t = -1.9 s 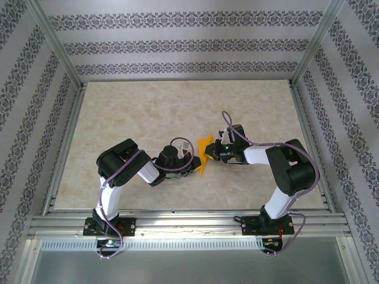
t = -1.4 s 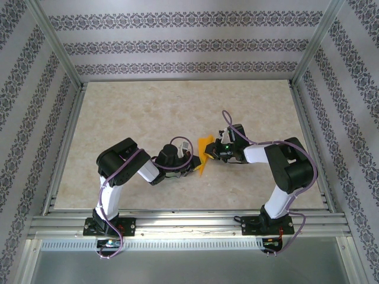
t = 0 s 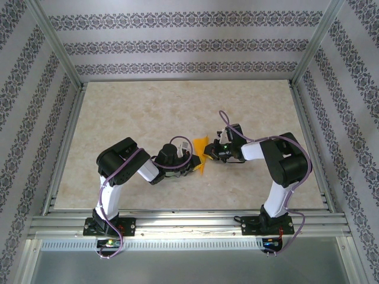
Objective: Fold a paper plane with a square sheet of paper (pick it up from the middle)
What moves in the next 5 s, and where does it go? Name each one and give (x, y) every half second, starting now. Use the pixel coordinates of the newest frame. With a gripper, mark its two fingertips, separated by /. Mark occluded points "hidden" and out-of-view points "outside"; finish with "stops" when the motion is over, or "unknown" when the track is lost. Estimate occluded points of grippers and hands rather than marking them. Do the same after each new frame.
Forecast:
robot's left gripper: (202, 163)/(203, 162) (200, 167)/(202, 165) (201, 168)/(202, 167) (201, 171)/(202, 171) (201, 174)/(201, 174) (201, 176)/(201, 175) (197, 174)/(199, 174) (208, 163)/(209, 163) (206, 168)/(206, 168) (205, 170)/(205, 170) (204, 177)/(205, 177)

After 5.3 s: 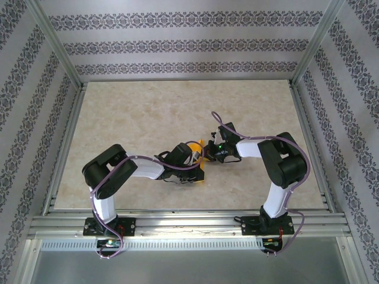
orange folded paper: (197, 156) (197, 156) (197, 157) (197, 157) (197, 159) (199, 165) (198, 166) stops
robot's left gripper: (204, 180)/(205, 179) (205, 171)/(205, 171) (203, 165)/(204, 165) (201, 165)/(201, 165) (200, 167)/(200, 167) (199, 176)/(199, 176) (199, 177)/(199, 177) stops
robot's right gripper: (201, 156)/(201, 156) (201, 156)/(201, 156) (200, 156)/(200, 156) (200, 156)/(200, 156) (203, 147)/(205, 148) (207, 160)/(207, 160) (201, 168)/(202, 168) (203, 165)/(203, 165) (207, 157)/(207, 157) (212, 150)/(213, 150) (203, 152)/(203, 152)

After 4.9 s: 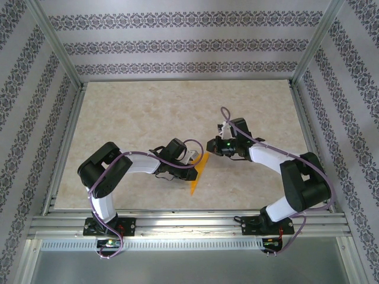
robot's left gripper: (197, 179)/(197, 179) (195, 180)/(195, 180) (195, 180)/(195, 180) (195, 179)/(195, 179) (194, 180)/(195, 180) (194, 180)/(194, 180) (194, 180)/(194, 180) (194, 180)/(194, 180) (194, 180)/(194, 180) (194, 180)/(194, 180) (198, 171)/(199, 171)
robot's right gripper: (206, 148)/(206, 148) (199, 159)/(199, 159) (210, 148)/(210, 149) (204, 153)/(205, 153) (200, 159)/(200, 159) (209, 154)/(210, 154) (197, 156)/(197, 156) (202, 155)/(203, 156) (198, 152)/(199, 152) (198, 162)/(198, 162) (200, 162)/(200, 162)

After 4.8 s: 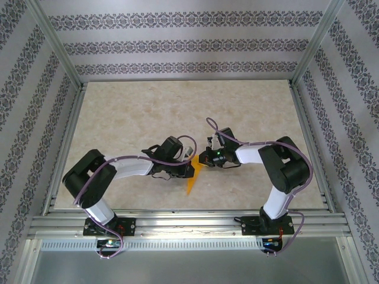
robot's left gripper: (194, 176)/(194, 176) (201, 174)/(202, 174) (198, 179)/(198, 179) (194, 183)/(194, 183) (190, 193)/(190, 193) (189, 194)/(189, 194) (192, 185)/(193, 184) (190, 189)/(191, 189) (188, 185)/(191, 185) (179, 167)/(184, 166) (183, 169)/(186, 169)
robot's right gripper: (199, 162)/(199, 162) (200, 161)/(201, 162) (200, 162)/(201, 162) (200, 162)/(201, 162) (201, 162)/(201, 162) (201, 162)/(201, 162) (200, 162)/(200, 162) (200, 162)/(201, 162) (213, 150)/(217, 152) (220, 153)/(224, 156) (207, 159)/(211, 161)

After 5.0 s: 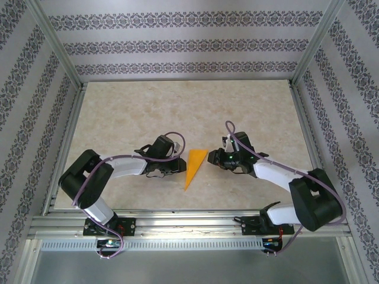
orange folded paper: (195, 164) (195, 164) (195, 164) (196, 164) (197, 164) (196, 163) (190, 160) (185, 157) stops
robot's left gripper: (183, 169)/(186, 169) (184, 170)/(187, 170) (187, 172)/(190, 172) (188, 173)/(191, 172) (191, 173)/(194, 172) (194, 171)/(194, 171) (189, 157)/(189, 157) (181, 160)/(182, 160) (182, 162)/(182, 162) (182, 166)/(184, 166) (182, 168)/(185, 168)
robot's right gripper: (207, 159)/(211, 161) (203, 160)/(207, 162) (203, 161)/(207, 163) (203, 161)/(207, 163) (202, 161)/(206, 163) (202, 160)/(207, 163) (209, 156)/(215, 159) (192, 154)/(198, 157) (189, 159)/(190, 160) (189, 161)/(189, 161) (189, 163)/(189, 163)

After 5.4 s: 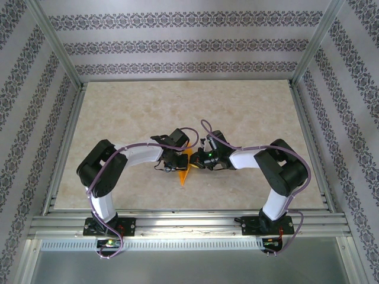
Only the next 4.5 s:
orange folded paper: (184, 159) (184, 157) (183, 149) (182, 148) (182, 148) (182, 147) (182, 144) stops
robot's left gripper: (183, 170)/(185, 170) (182, 167)/(182, 167) (180, 153)/(181, 153) (180, 155)/(181, 155) (179, 156)/(181, 156) (177, 155)/(181, 155) (177, 151)/(184, 151) (177, 146)/(187, 146) (161, 135)/(178, 135) (113, 139)/(135, 136)
robot's right gripper: (189, 163)/(189, 163) (194, 158)/(197, 160) (208, 156)/(211, 159) (208, 157)/(212, 160) (208, 157)/(212, 160) (208, 158)/(212, 161) (208, 158)/(212, 161) (213, 153)/(217, 156) (232, 141)/(241, 145) (254, 139)/(275, 143)

